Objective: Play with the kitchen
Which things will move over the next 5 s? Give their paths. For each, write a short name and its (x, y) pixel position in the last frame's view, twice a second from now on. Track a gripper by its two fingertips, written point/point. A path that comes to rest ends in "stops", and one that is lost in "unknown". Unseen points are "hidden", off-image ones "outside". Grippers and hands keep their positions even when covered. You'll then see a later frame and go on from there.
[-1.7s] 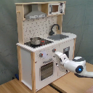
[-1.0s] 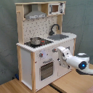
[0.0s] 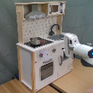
gripper: (62, 39)/(62, 48) (64, 35)/(64, 44) (65, 32)/(65, 41) (66, 29)/(67, 38) (66, 26)/(68, 35) (63, 26)/(66, 34) (60, 24)/(63, 33) (57, 24)/(61, 32) (54, 25)/(58, 33) (52, 26)/(57, 33) (51, 27)/(55, 33)

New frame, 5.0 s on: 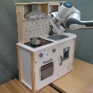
gripper: (51, 27)/(55, 33) (49, 27)/(54, 34) (48, 28)/(53, 34) (47, 30)/(53, 35) (46, 31)/(52, 36) (45, 32)/(51, 36) (44, 32)/(50, 36) (42, 33)/(48, 37) (41, 33)/(47, 37) (39, 34)/(46, 37) (38, 35)/(46, 38)

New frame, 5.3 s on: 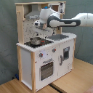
small silver pot: (36, 41) (36, 41) (36, 41) (36, 41) (36, 41) (37, 40) (40, 38) (44, 36) (47, 34) (47, 33) (48, 31)
gripper: (38, 35)/(45, 38) (37, 38)/(44, 39) (37, 39)/(45, 40) (37, 41)/(45, 41) (41, 41)/(41, 41) (43, 40)/(43, 40) (46, 38)/(46, 38) (49, 36)/(49, 36) (53, 34)/(53, 34) (54, 34)/(54, 34) (52, 33)/(52, 33)

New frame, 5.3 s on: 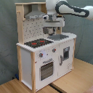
small silver pot: (48, 31) (51, 30) (53, 31) (54, 32) (56, 33) (58, 34) (60, 34) (60, 33) (61, 32) (61, 33) (59, 36)
gripper: (54, 31)/(54, 31) (57, 31)/(57, 31) (59, 31)/(59, 31) (60, 33)/(60, 33) (62, 34)/(62, 34) (63, 35)/(63, 35) (64, 35)/(64, 35) (65, 34)/(65, 34) (65, 34)/(65, 34) (64, 35)/(64, 35) (63, 37)/(63, 37)

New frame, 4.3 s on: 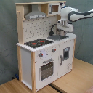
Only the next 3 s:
small silver pot: (61, 32) (60, 35) (59, 36) (58, 37) (57, 38) stops
gripper: (65, 34)/(65, 34) (63, 36)/(63, 36) (61, 38)/(61, 38) (60, 40)/(60, 40) (57, 38)/(62, 41) (56, 36)/(61, 38) (56, 33)/(61, 35)

